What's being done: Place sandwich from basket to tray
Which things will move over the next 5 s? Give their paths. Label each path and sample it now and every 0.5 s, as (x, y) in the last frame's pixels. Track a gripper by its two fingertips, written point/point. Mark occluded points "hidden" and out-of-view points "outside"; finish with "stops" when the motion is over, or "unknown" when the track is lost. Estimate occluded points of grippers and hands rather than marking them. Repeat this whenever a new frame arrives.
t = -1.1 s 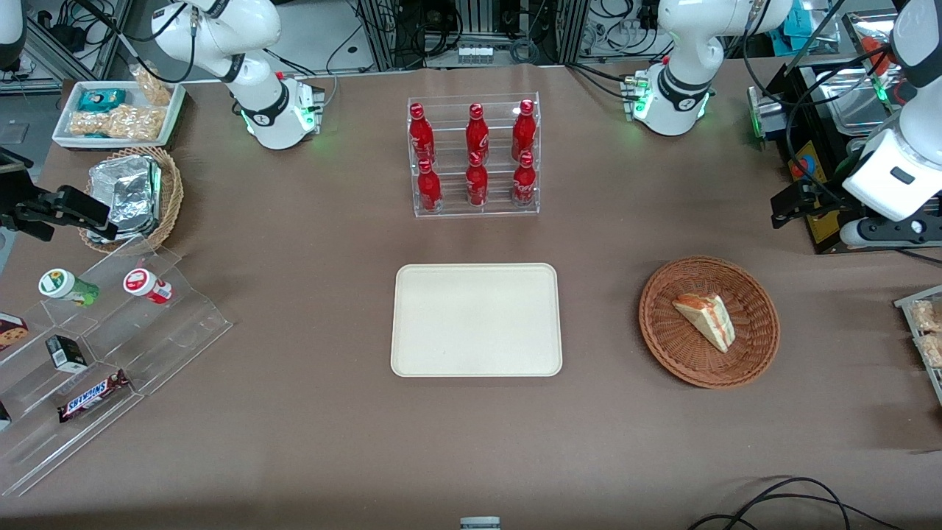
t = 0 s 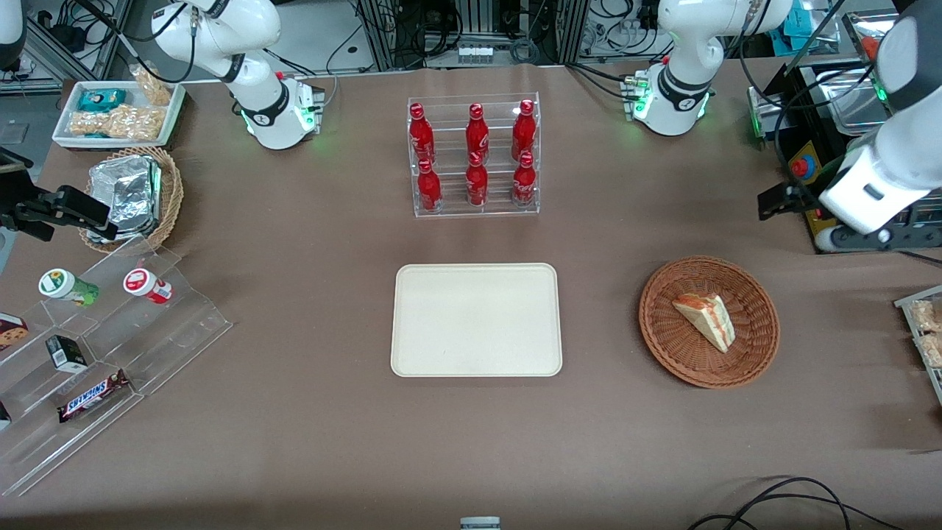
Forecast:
triangular sandwich: (706, 319) (706, 319) (706, 319) (706, 319) (709, 320) (689, 308) (626, 303) (545, 315) (477, 324) stops
gripper: (763, 215)/(820, 214) (730, 276)/(779, 272) (714, 308)/(748, 283) (704, 323)/(726, 291) (704, 318)/(712, 303) (705, 298)/(709, 291) (598, 298)/(604, 295) (496, 308)/(502, 306) (475, 308)/(481, 307) (470, 310)/(485, 307) (450, 297)/(491, 289)

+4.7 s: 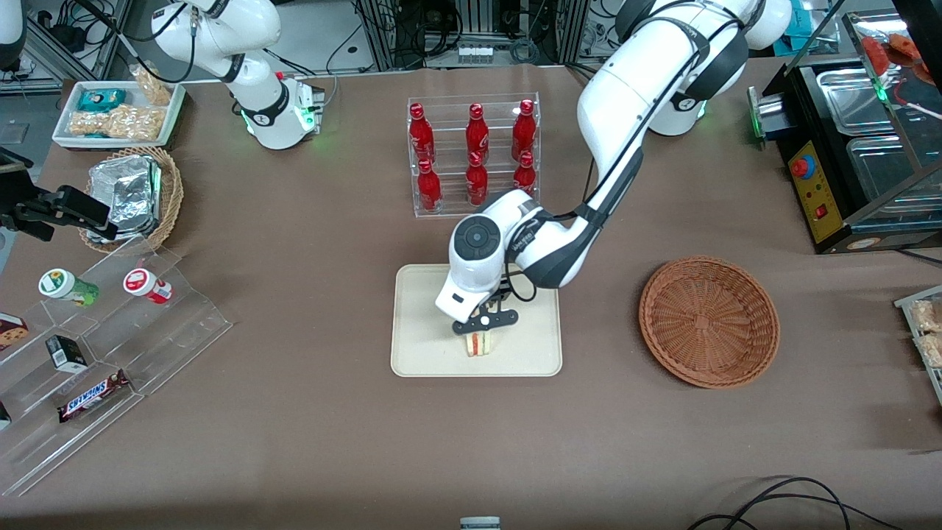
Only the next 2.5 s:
gripper: (462, 309)/(488, 304) (462, 282)/(507, 273) (540, 260)/(589, 240) (633, 271)/(681, 248) (697, 225)/(749, 207) (745, 211)/(802, 208)

